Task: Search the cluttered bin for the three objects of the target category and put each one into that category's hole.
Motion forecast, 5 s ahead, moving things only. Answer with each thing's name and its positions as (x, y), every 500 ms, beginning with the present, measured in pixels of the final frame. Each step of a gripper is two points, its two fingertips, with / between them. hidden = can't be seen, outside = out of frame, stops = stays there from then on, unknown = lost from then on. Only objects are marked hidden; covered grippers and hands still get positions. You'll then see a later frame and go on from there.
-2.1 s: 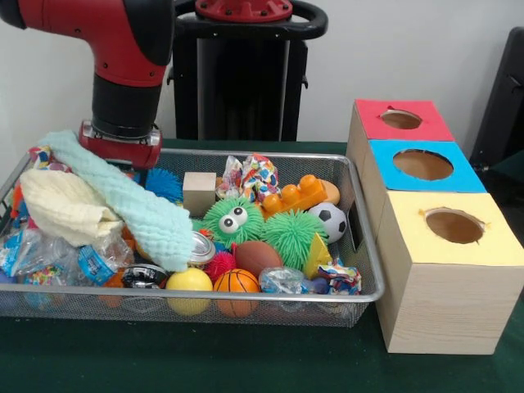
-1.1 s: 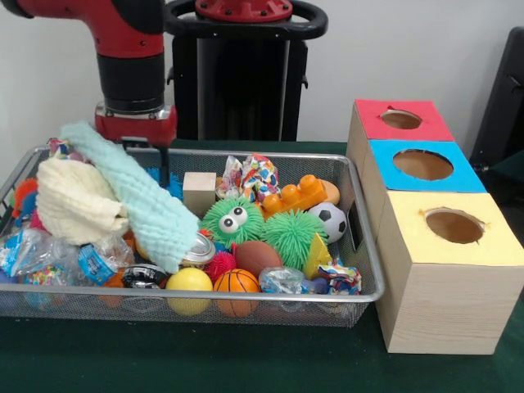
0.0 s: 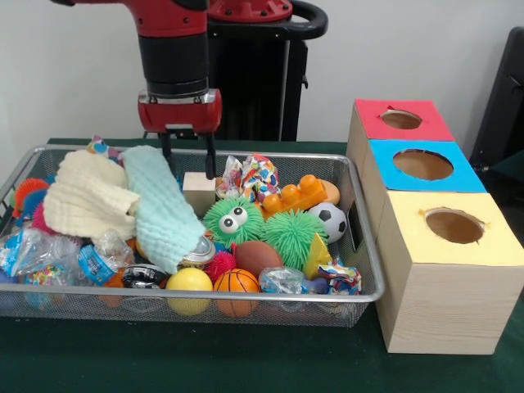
mint green cloth: (161, 208) (168, 210) (176, 211) (178, 211) (178, 211) (179, 211) (180, 211) (181, 209) (179, 199) (161, 189) (168, 179)
cream cloth: (88, 196) (93, 196) (100, 196) (101, 196) (101, 196) (101, 196) (102, 196) (102, 196) (100, 193) (91, 181) (54, 179)
green spiky ball: (294, 237) (294, 237) (294, 237) (294, 238) (297, 241) (302, 247) (303, 251) (293, 253) (269, 255) (219, 249) (192, 229)
green spiky ball with eyes: (233, 222) (233, 222) (233, 222) (233, 222) (234, 223) (235, 223) (236, 223) (234, 222) (228, 220) (223, 221) (218, 214)
brown toy football: (259, 260) (259, 260) (259, 260) (259, 260) (260, 260) (260, 261) (257, 262) (246, 259) (215, 251) (167, 239) hidden
orange toy brick: (294, 198) (294, 198) (294, 198) (294, 198) (294, 198) (294, 199) (295, 201) (295, 204) (295, 214) (294, 222) (294, 223)
small soccer ball: (327, 223) (327, 223) (327, 223) (327, 223) (327, 223) (327, 225) (327, 226) (327, 229) (327, 238) (325, 252) (326, 251)
wooden cube: (199, 192) (199, 192) (199, 192) (199, 192) (199, 192) (200, 192) (201, 192) (201, 192) (201, 192) hidden (217, 191)
crumpled colourful paper: (249, 179) (249, 179) (249, 179) (249, 179) (249, 179) (249, 180) (249, 180) (249, 180) (252, 181) (264, 183) (266, 184)
yellow tennis ball: (154, 242) (154, 242) (156, 240) (156, 240) (156, 240) (157, 240) (157, 239) (158, 238) (156, 230) (144, 206) hidden
crushed silver can: (193, 250) (193, 250) (193, 251) (193, 252) (193, 252) (192, 253) (190, 254) (186, 252) (166, 243) (133, 220) (88, 221)
crushed black can: (145, 283) (145, 283) (145, 283) (145, 283) (145, 283) (143, 284) (140, 284) (134, 285) (128, 284) (143, 282) (142, 286)
crushed clear bottle: (282, 285) (282, 285) (282, 285) (282, 285) (287, 280) (294, 277) (296, 279) (289, 280) (280, 281) (289, 279) (290, 279)
smooth yellow ball: (189, 291) (189, 291) (189, 291) (189, 291) (189, 291) (187, 291) (184, 291) (179, 291) (172, 291) (186, 291) (187, 291)
small orange basketball: (237, 292) (237, 292) (237, 292) (237, 292) (236, 291) (234, 290) (231, 291) (226, 291) (218, 291) (233, 292) (235, 292)
gripper: (205, 177)/(176, 178) (231, 181)/(202, 182) (268, 186)/(238, 189) (288, 201)/(259, 205) (313, 248)/(285, 252) (330, 279)/(302, 286) (327, 281)/(299, 287) (309, 283)/(281, 288) (279, 283)/(251, 286) (233, 271)/(204, 272) (163, 244)/(136, 240)

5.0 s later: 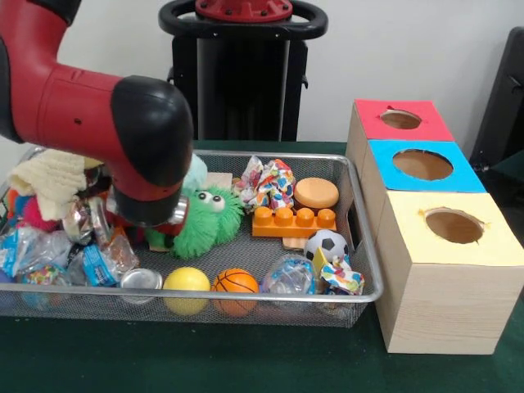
mint green cloth: (168, 179) (170, 174) (169, 173) (169, 172) (169, 170) (176, 167) (184, 164) (186, 162) (196, 164) (214, 166) (237, 169)
cream cloth: (54, 179) (47, 182) (41, 184) (38, 184) (38, 183) (44, 181) (55, 177) (55, 171) (61, 170) (73, 170) (82, 170)
green spiky ball: (192, 229) (180, 222) (177, 222) (175, 222) (177, 222) (179, 224) (175, 223) (175, 226) (179, 228) (185, 230) (201, 233)
green spiky ball with eyes: (218, 214) (224, 215) (224, 216) (224, 216) (224, 216) (225, 216) (228, 218) (230, 219) (234, 222) (242, 226) (257, 235)
brown toy football: hidden hidden (157, 188) (156, 186) (156, 183) (162, 180) (188, 182) (191, 187) (195, 189) (203, 193) (228, 196)
orange toy brick: (294, 223) (295, 224) (295, 224) (295, 224) (295, 224) (295, 224) (296, 225) (296, 225) (297, 227) (300, 229) (305, 237)
wooden cube: (217, 191) (226, 191) (226, 191) (226, 191) (226, 191) (227, 191) (233, 191) (233, 191) (233, 191) hidden hidden
crumpled colourful paper: (266, 184) (271, 185) (271, 185) (271, 185) (271, 185) (271, 185) (275, 186) (275, 186) (276, 187) (277, 189) (284, 194)
blue spiky ball: hidden hidden hidden hidden hidden hidden hidden hidden hidden (156, 195) (172, 192)
yellow tennis ball: hidden hidden hidden hidden hidden hidden (162, 174) (163, 178) (172, 177) (191, 173) (215, 170)
crushed silver can: (88, 221) (82, 223) (79, 225) (79, 226) (80, 226) (84, 225) (97, 224) (100, 224) (102, 225) (104, 226) (106, 227)
gripper: (163, 244)/(136, 240) (147, 220)/(120, 215) (143, 218)/(116, 213) (141, 218)/(114, 212) (145, 217)/(118, 212) (151, 214)/(127, 207) (166, 208)/(145, 202) (166, 217)/(151, 209) (178, 216)/(166, 208) (197, 210)/(186, 202) (225, 205)/(217, 199)

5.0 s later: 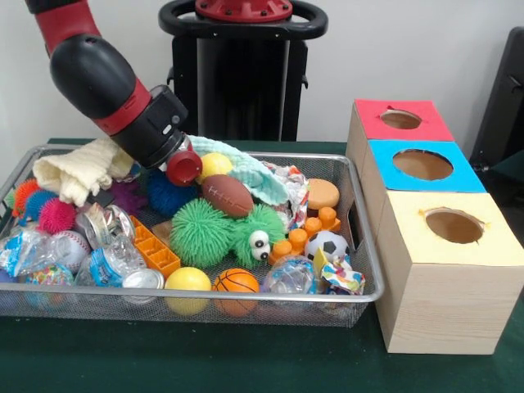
mint green cloth: (237, 169) (246, 170) (258, 168) (295, 167) (296, 168) (295, 172) (291, 174) (291, 174) (292, 175) (288, 175) (286, 175)
cream cloth: (82, 170) (86, 168) (94, 166) (97, 166) (98, 167) (98, 170) (100, 170) (100, 170) (94, 171) (75, 176) (34, 180)
green spiky ball: (201, 233) (206, 232) (204, 232) (207, 232) (205, 233) (201, 234) (194, 235) (182, 236) (157, 240) (147, 235) (142, 228)
green spiky ball with eyes: (257, 235) (258, 238) (249, 242) (250, 244) (248, 245) (244, 248) (235, 252) (222, 254) (199, 255) (177, 246) (188, 239)
brown toy football: (228, 196) (235, 200) (241, 201) (248, 210) (245, 215) (242, 218) (236, 220) (225, 222) (184, 226) (136, 210) (125, 201)
orange toy brick: (305, 237) (305, 241) (303, 245) (306, 239) (306, 240) (307, 241) (305, 242) (297, 248) (283, 252) (260, 264) (260, 263)
small soccer ball: (327, 251) (328, 257) (335, 262) (333, 261) (333, 261) (334, 262) (341, 261) (345, 259) (337, 261) stops
crumpled colourful paper: (284, 194) (292, 195) (304, 200) (325, 190) (324, 193) (323, 195) (327, 202) (326, 206) (325, 205) (317, 203) (316, 203)
blue spiky ball: (172, 192) (189, 189) (214, 187) (246, 189) (246, 193) (241, 199) (235, 204) (232, 206) hidden (238, 209) (238, 208)
yellow tennis ball: (215, 170) (242, 166) (269, 163) (311, 158) (308, 163) (300, 170) (298, 170) hidden (278, 206) stops
crushed silver can: (106, 227) (106, 227) (106, 227) (108, 227) (109, 228) (109, 228) (109, 228) (108, 228) (102, 225) (98, 218) (104, 228)
crushed black can: (142, 286) (142, 286) (142, 286) (142, 286) (142, 286) (142, 286) (142, 286) (141, 286) (128, 283) (108, 279) (100, 273)
crushed bottle with blue label: (110, 264) (110, 264) (110, 264) (112, 264) (112, 264) (112, 264) (112, 264) (110, 263) (106, 257) (124, 249) (147, 252)
crushed clear bottle: (290, 279) (292, 279) (287, 279) (287, 279) (287, 279) (287, 279) (285, 280) (283, 279) (277, 278) (267, 277) (266, 277)
smooth yellow ball: (187, 291) (187, 291) (187, 291) (187, 291) (187, 291) (187, 291) (187, 291) (185, 291) (171, 291) (157, 287) (168, 291)
small orange basketball: (236, 292) (236, 292) (236, 292) (236, 292) (236, 292) (236, 292) (235, 293) (232, 294) (222, 293) (211, 292) (215, 292)
gripper: (225, 205)/(217, 199) (253, 201)/(245, 195) (282, 196)/(273, 191) (325, 188)/(317, 185) (326, 197)/(313, 198) (318, 215)/(299, 223) (315, 231)/(291, 240) (298, 247)/(272, 252) (259, 263)/(232, 267) (196, 221)/(170, 221) (115, 180)/(89, 175)

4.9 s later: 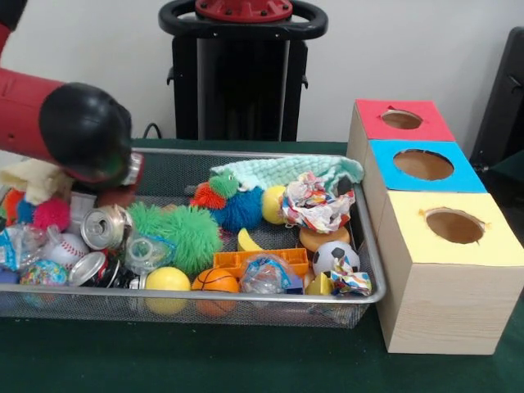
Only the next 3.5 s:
cream cloth: (37, 179) (20, 187) (25, 187) stops
brown toy football: (115, 202) (166, 196) (178, 201) stops
gripper: (127, 183)/(101, 178) (88, 169)/(62, 162) (71, 150)/(47, 142) (13, 128)/outside outside outside outside outside

